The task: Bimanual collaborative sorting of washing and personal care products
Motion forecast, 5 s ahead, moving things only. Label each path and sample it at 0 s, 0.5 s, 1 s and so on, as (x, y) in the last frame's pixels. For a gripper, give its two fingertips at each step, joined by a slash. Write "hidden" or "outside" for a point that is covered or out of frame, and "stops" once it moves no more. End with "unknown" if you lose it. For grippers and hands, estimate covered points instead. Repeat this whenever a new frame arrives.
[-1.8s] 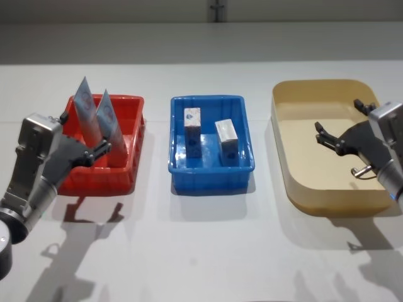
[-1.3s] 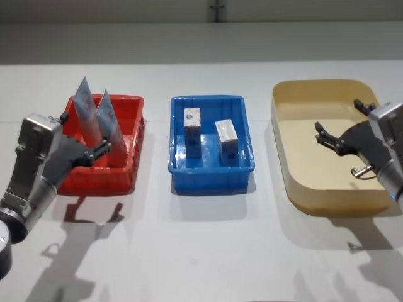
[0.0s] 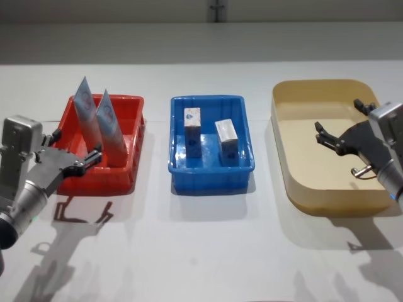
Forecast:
left gripper: (59, 131)/(99, 148) (68, 129)/(107, 144) (76, 126)/(113, 140) (81, 124)/(116, 136) (86, 121)/(122, 132) (90, 119)/(125, 130) (94, 117)/(128, 128) (96, 115)/(131, 126) (97, 114)/(131, 124) (101, 115)/(128, 123) (111, 117)/(120, 121)

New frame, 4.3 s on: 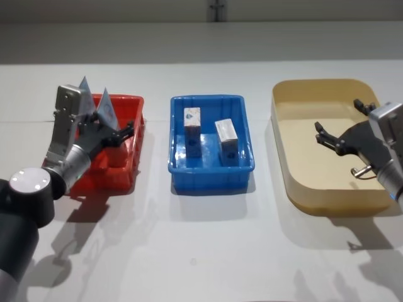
light blue and white cosmetic tube: (111, 130) (114, 130) (115, 130) (116, 125) (104, 114) (86, 108) (71, 113) (92, 124) (136, 137) (170, 145) (202, 153)
left gripper: (98, 114)/(132, 123) (107, 116)/(123, 122) (111, 117)/(120, 121) (112, 115)/(121, 119) (99, 108)/(108, 113) (79, 103)/(88, 108) (65, 106)/(73, 111) (88, 117)/(95, 122) (134, 129)/(141, 136) (170, 138)/(176, 145) (203, 146)/(209, 153)

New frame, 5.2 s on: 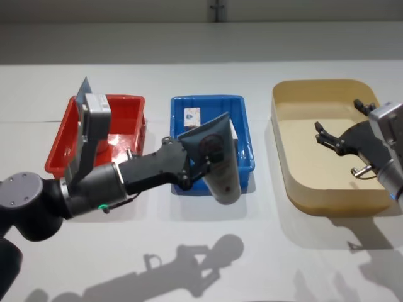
light blue and white cosmetic tube: (215, 157) (236, 160) (246, 163) stops
left gripper: (217, 149)/(222, 157) (239, 153)/(244, 160) (251, 155)/(255, 163) stops
right gripper: (317, 124)/(356, 101) (317, 124)/(356, 101) (317, 124)/(356, 101) (314, 125)/(353, 101) (306, 138)/(341, 112) (295, 153)/(325, 122) (282, 170)/(306, 134) (270, 186)/(289, 145) (252, 196)/(267, 153) (237, 196)/(249, 153) (226, 194)/(240, 153)

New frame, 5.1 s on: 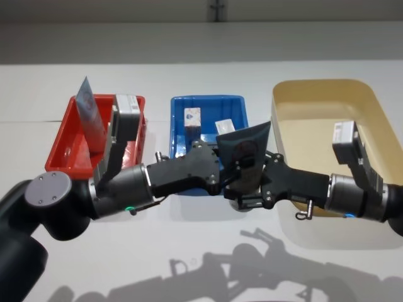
light blue and white cosmetic tube: (243, 164) (243, 163) (243, 162) (243, 161) (244, 161) (244, 161) (244, 161) (245, 160) (254, 157) (289, 140) (314, 120)
left gripper: (249, 154)/(253, 162) (249, 154)/(253, 161) (249, 154)/(253, 161) (249, 154)/(253, 160) (248, 152)/(254, 162) (248, 151)/(255, 163) (244, 142)/(259, 170) (241, 137)/(261, 173) stops
right gripper: (224, 193)/(238, 152) (225, 191)/(236, 155) (226, 188)/(235, 161) (227, 186)/(234, 164) (228, 185)/(235, 165) (228, 185)/(235, 165) (228, 185)/(235, 165) (228, 185)/(235, 165) (236, 181)/(244, 162) (268, 159)/(279, 142) (292, 135)/(305, 120)

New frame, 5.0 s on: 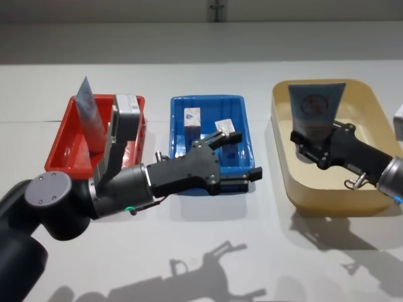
light blue and white cosmetic tube: (314, 120) (321, 111) (327, 102) (329, 95) (324, 95) (324, 98) (326, 103) (329, 108) (328, 112) (327, 117) (297, 128)
right gripper: (292, 135)/(305, 120) (302, 125)/(316, 112) (311, 116)/(326, 104) (314, 108)/(330, 98) (311, 109)/(327, 99) (312, 113)/(328, 104) (314, 118)/(331, 110) (317, 124)/(334, 116) (315, 126)/(338, 118) (314, 127)/(341, 120) (309, 129)/(345, 121)

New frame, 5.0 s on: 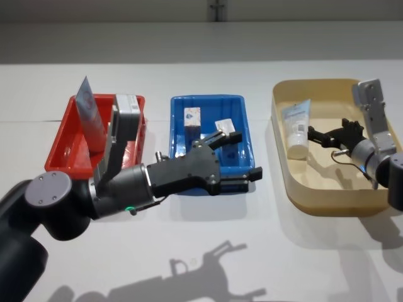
left gripper: (241, 136)/(261, 173) (241, 136)/(261, 173) (241, 136)/(261, 173) (234, 135)/(256, 171) (226, 133)/(248, 168) (202, 130)/(228, 161) (166, 125)/(197, 151) (130, 121)/(164, 144) (93, 118)/(131, 137) (67, 114)/(109, 133) (66, 113)/(108, 133)
right gripper: (309, 129)/(345, 121) (314, 120)/(350, 111) (317, 105)/(354, 93) (319, 104)/(357, 90) (321, 104)/(360, 88) (323, 107)/(362, 88) (320, 118)/(359, 96) (317, 124)/(356, 101) stops

